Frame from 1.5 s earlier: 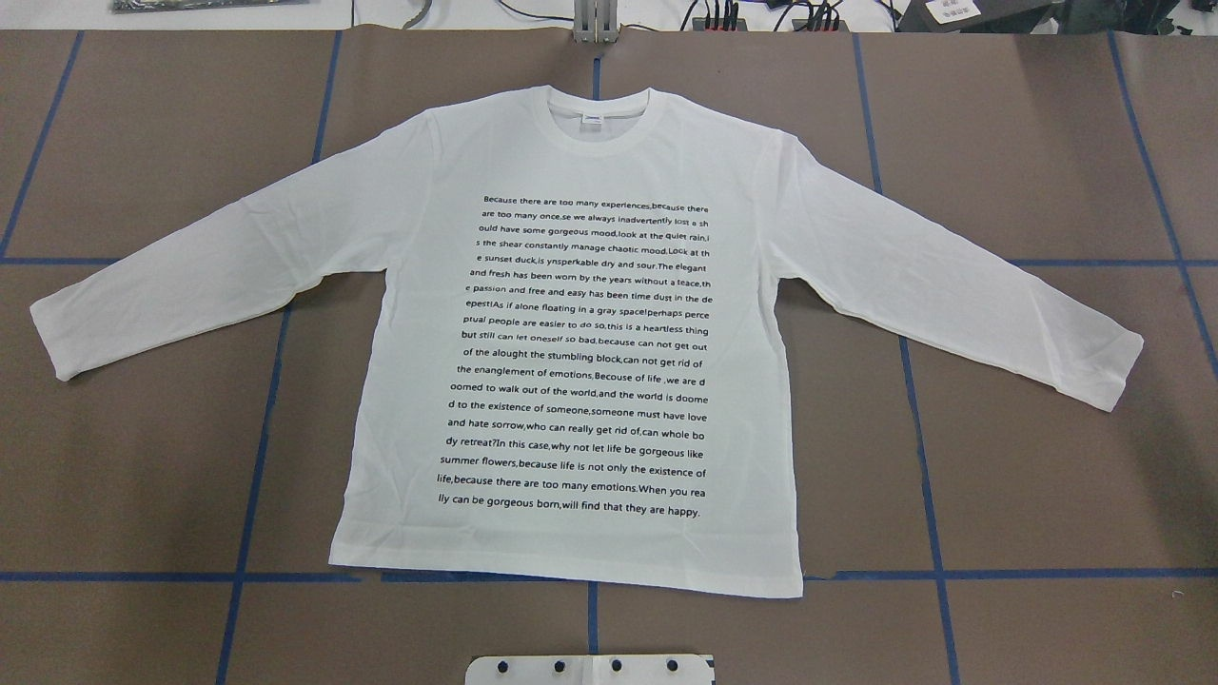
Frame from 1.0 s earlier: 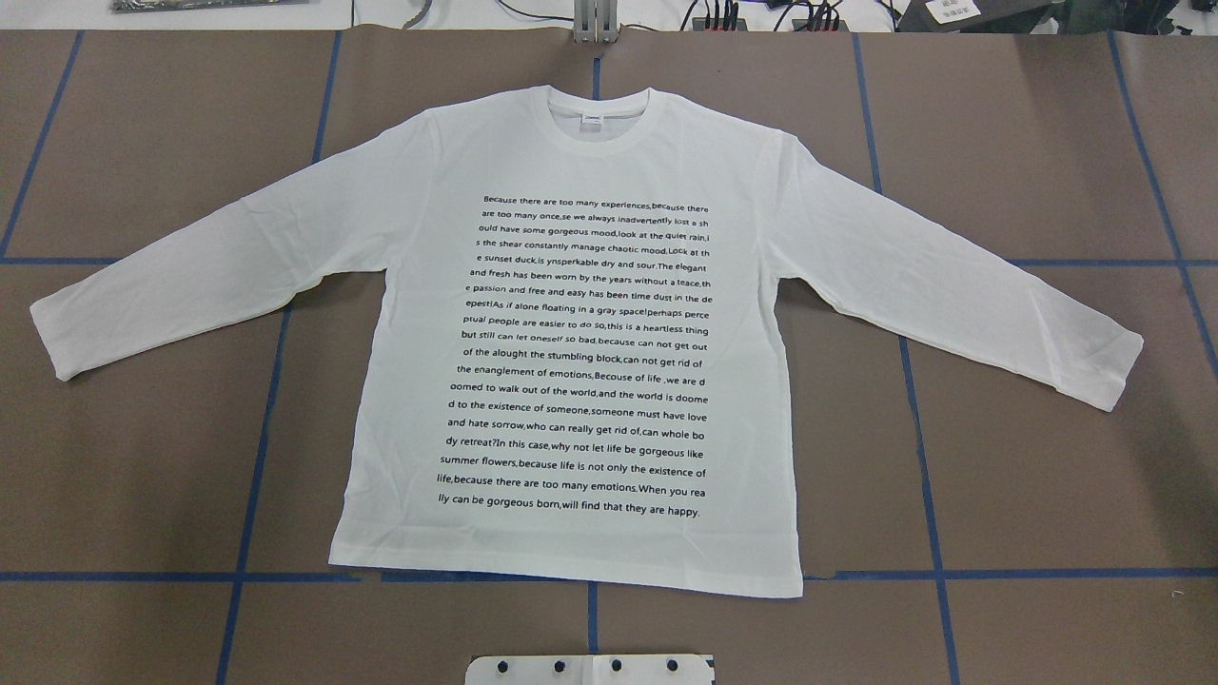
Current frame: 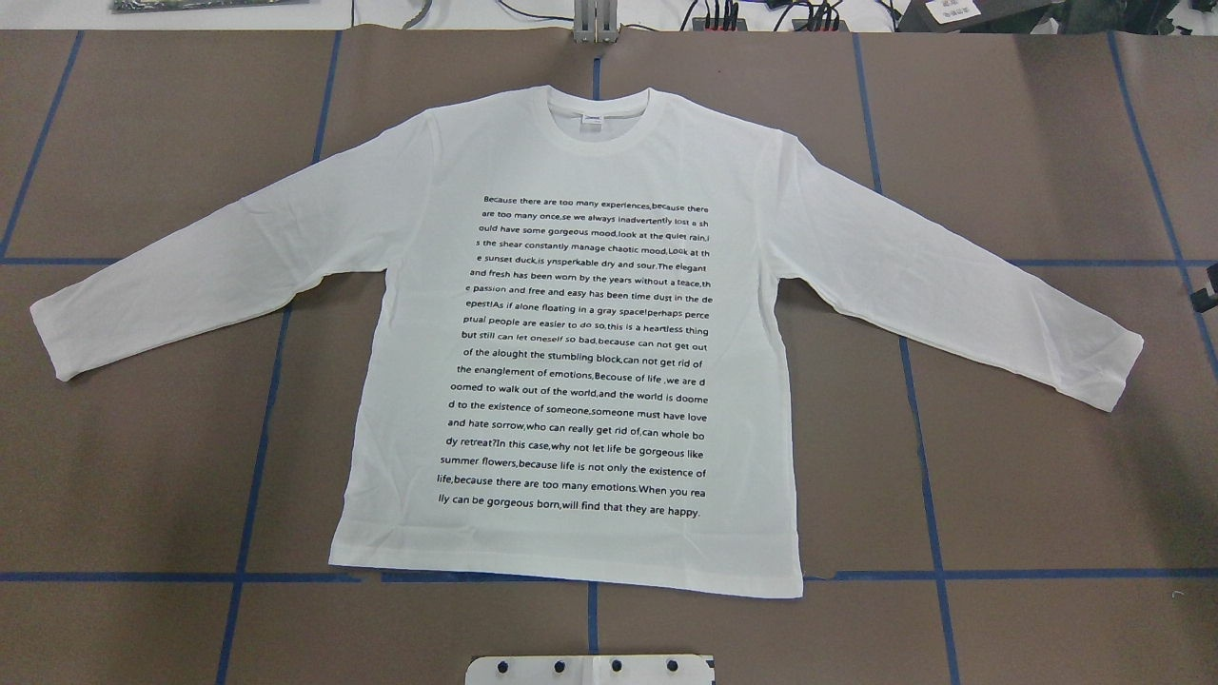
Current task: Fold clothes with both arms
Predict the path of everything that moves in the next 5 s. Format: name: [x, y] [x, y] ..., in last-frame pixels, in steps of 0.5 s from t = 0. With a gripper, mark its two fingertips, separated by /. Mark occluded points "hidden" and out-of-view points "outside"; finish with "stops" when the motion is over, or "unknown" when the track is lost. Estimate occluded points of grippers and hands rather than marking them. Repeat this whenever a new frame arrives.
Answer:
white long-sleeve shirt: [580, 333] [580, 333] [580, 333] [580, 333] [580, 333] [580, 333] [580, 333] [580, 333] [580, 333] [567, 333] [551, 335]
robot's right gripper: [1196, 306]/outside [1156, 311]/[1216, 318] [1132, 321]/[1188, 328] [1115, 334]/[1170, 339] [1108, 334]/[1156, 338] [1114, 337]/[1153, 341] [1120, 340]/[1149, 343] [1129, 342]/[1136, 342] [1111, 320]/[1113, 320] [998, 252]/[999, 252] [762, 190]/[764, 191]

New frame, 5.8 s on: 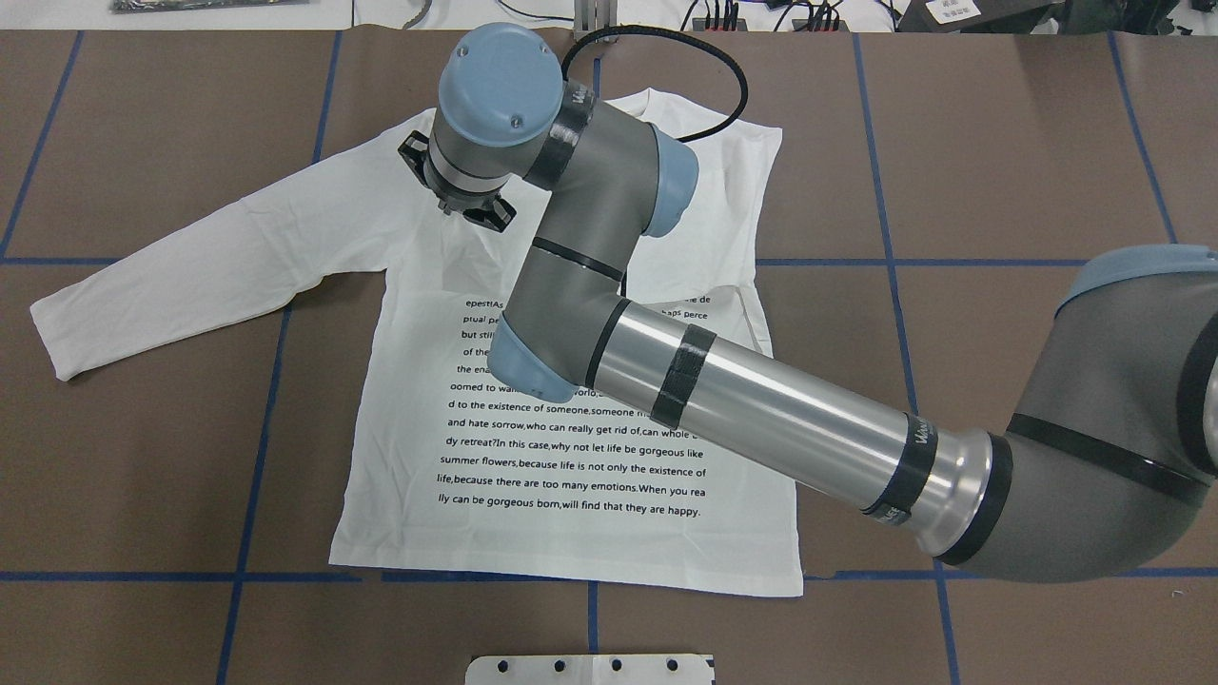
robot's left gripper: outside outside outside outside outside outside outside outside outside/[38, 296] [8, 302]/[57, 310] [13, 307]/[56, 314]
robot's right gripper: [450, 205]/[451, 206] [425, 207]/[426, 208] [405, 203]/[407, 204] [401, 207]/[403, 208] [379, 183]/[411, 207] [399, 152]/[454, 210] [584, 169]/[632, 226] [742, 163]/[792, 219] [774, 165]/[825, 221] stops

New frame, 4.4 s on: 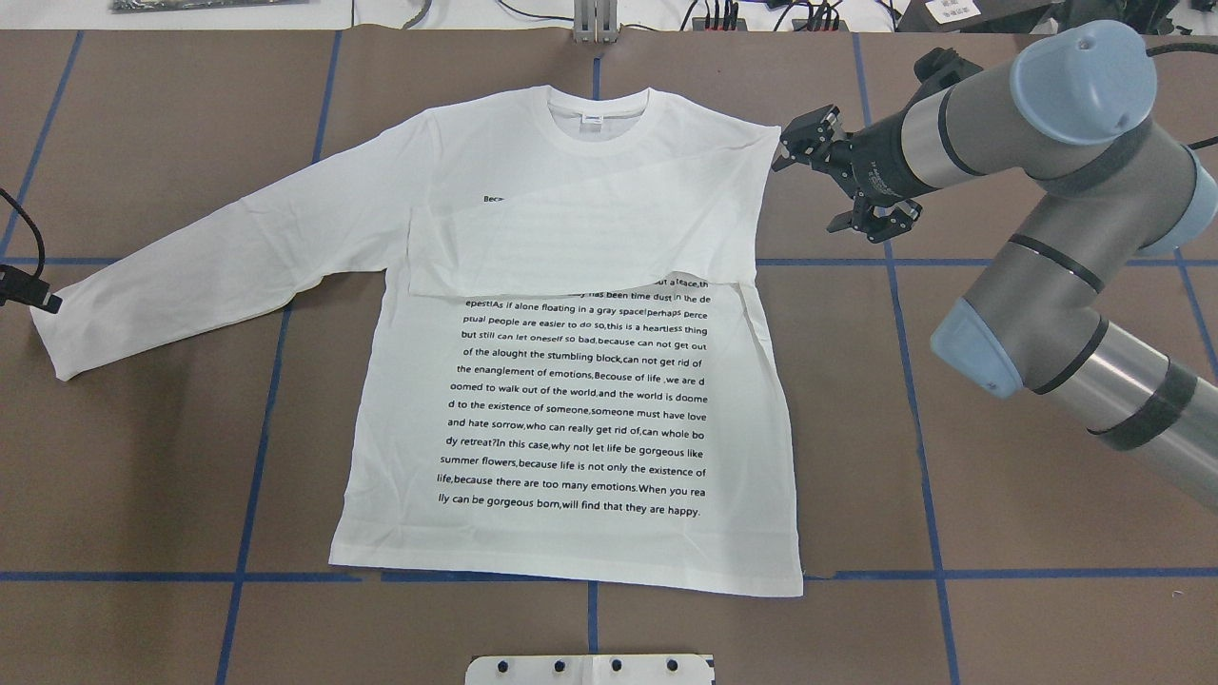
white long-sleeve shirt: [537, 339] [537, 339] [537, 339] [537, 339] [538, 339] [547, 339] [562, 341] [577, 345] stops
robot's left gripper: [6, 299]/[56, 307] [12, 306]/[57, 314] [18, 309]/[56, 316] [29, 309]/[59, 315] [66, 295]/[67, 295] [149, 238]/[150, 238] [374, 186]/[376, 185] [588, 154]/[590, 154] [694, 191]/[696, 190] [728, 234]/[730, 234] [752, 245]/[754, 245]
robot's right gripper: [779, 168]/[829, 223] [779, 167]/[829, 222] [779, 167]/[829, 222] [780, 168]/[830, 223] [782, 169]/[832, 224] [794, 173]/[844, 228] [847, 196]/[898, 247] [874, 206]/[927, 254] [918, 214]/[974, 258] [961, 215]/[1020, 256] [968, 214]/[1026, 256]

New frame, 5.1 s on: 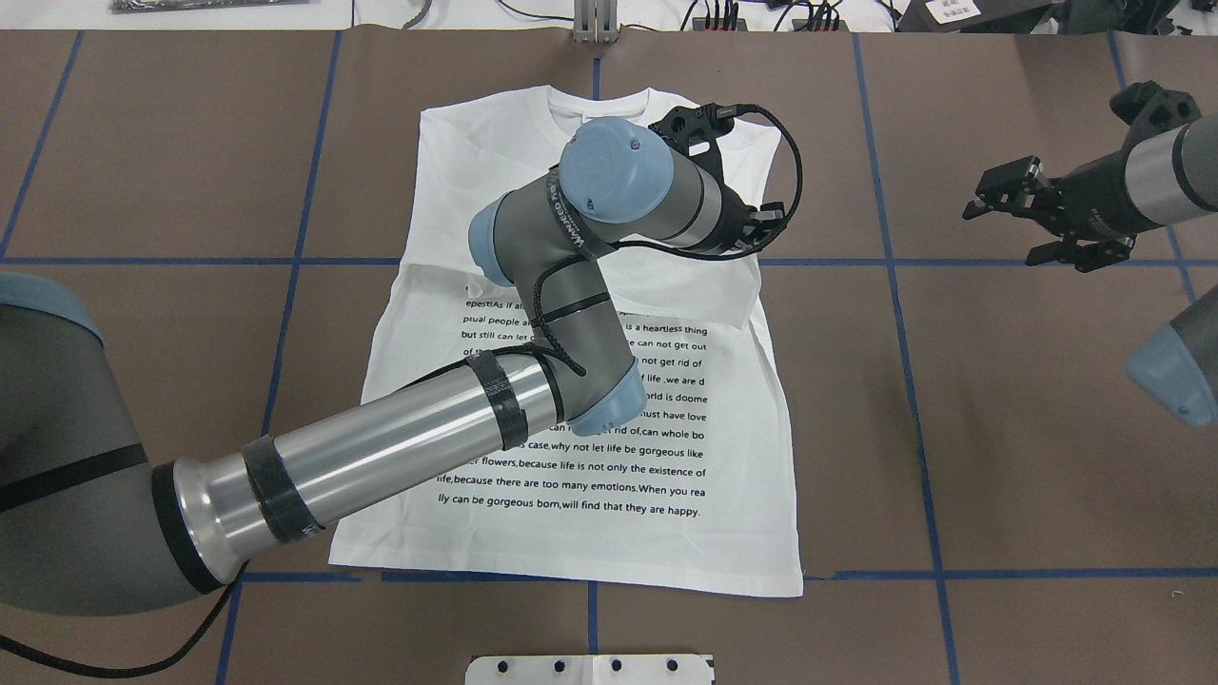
robot's left gripper: [755, 246]/[757, 246] [763, 251]/[768, 250] [750, 253]/[803, 239] [686, 279]/[734, 266] [525, 293]/[571, 292] [436, 301]/[480, 302] [428, 299]/[473, 300] stops
robot's right gripper: [968, 214]/[1026, 256] [967, 214]/[1025, 256] [961, 213]/[1019, 255] [865, 269]/[921, 315] [785, 397]/[843, 451] [774, 497]/[829, 552] [775, 544]/[830, 596] [767, 555]/[822, 606] [760, 561]/[813, 609] [764, 563]/[809, 605] [784, 577]/[787, 580]

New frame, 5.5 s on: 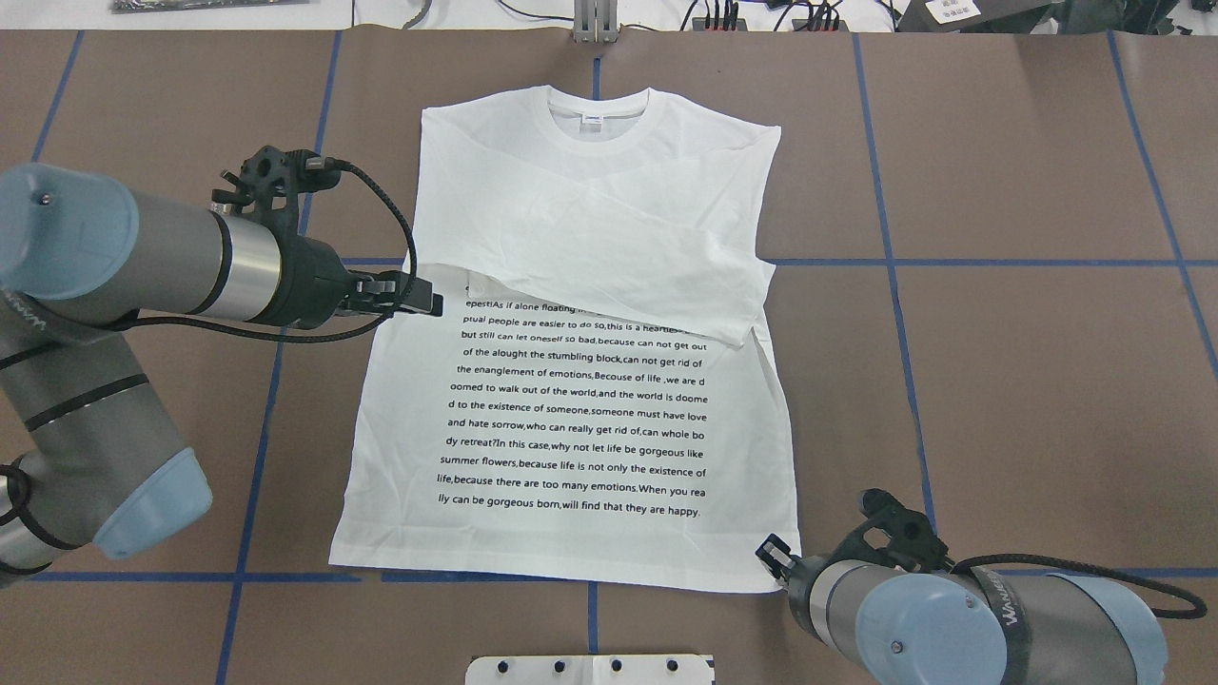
white long-sleeve shirt: [580, 350] [580, 350] [580, 350] [580, 350] [580, 350] [580, 350] [580, 350] [580, 350] [580, 350] [590, 365] [599, 395]
robot's left gripper: [397, 308]/[442, 307] [315, 402]/[363, 393] [320, 525]/[369, 511] [320, 556]/[366, 543] [315, 560]/[360, 548] [318, 563]/[363, 551] [321, 563]/[359, 553] [327, 562]/[352, 556] [337, 560]/[337, 560] [351, 580]/[351, 580] [374, 658]/[374, 658]
robot's right gripper: [785, 577]/[787, 578] [783, 581]/[785, 582] [784, 582]/[785, 583] [782, 581]/[783, 582] [782, 581]/[783, 582] [781, 581]/[783, 582] [780, 582]/[782, 583] [780, 581]/[782, 582] [780, 582]/[781, 583] [805, 589]/[806, 591] [839, 609]/[840, 611]

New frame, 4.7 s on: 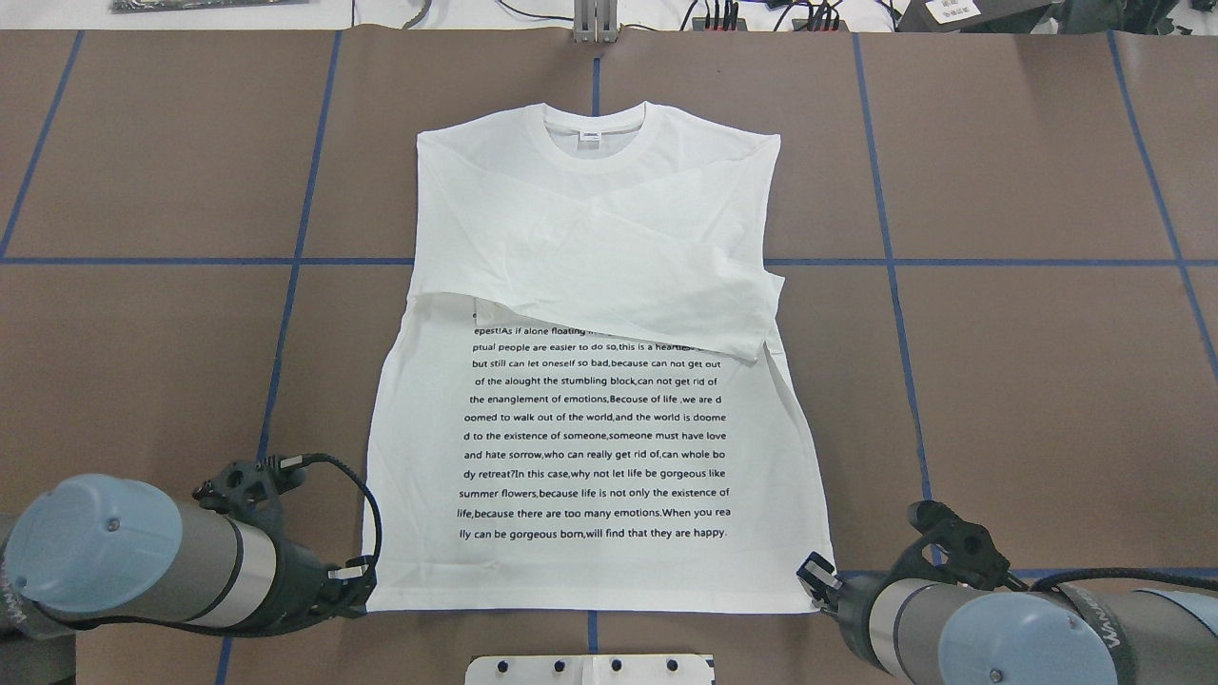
white long-sleeve shirt: [598, 375] [599, 406] [597, 393] [596, 325] [589, 290] [586, 277] [590, 263] [590, 253] [588, 250] [570, 243] [548, 234]
robot's left gripper: [361, 605]/[361, 605] [375, 668]/[376, 668] [373, 584]/[374, 584] [385, 405]/[385, 405] [364, 268]/[364, 268] [370, 206]/[371, 206] [391, 177]/[391, 177] [390, 172]/[390, 172] [387, 174]/[388, 174] [369, 167]/[369, 167] [318, 153]/[331, 151]
robot's right gripper: [821, 598]/[822, 599] [848, 612]/[849, 614] [840, 552]/[841, 554] [814, 391]/[815, 392] [803, 245]/[804, 246] [780, 187]/[781, 188] [767, 168]/[768, 169] [764, 167]/[766, 168] [752, 160]/[755, 163] [745, 137]/[763, 154] [746, 162]/[774, 189]

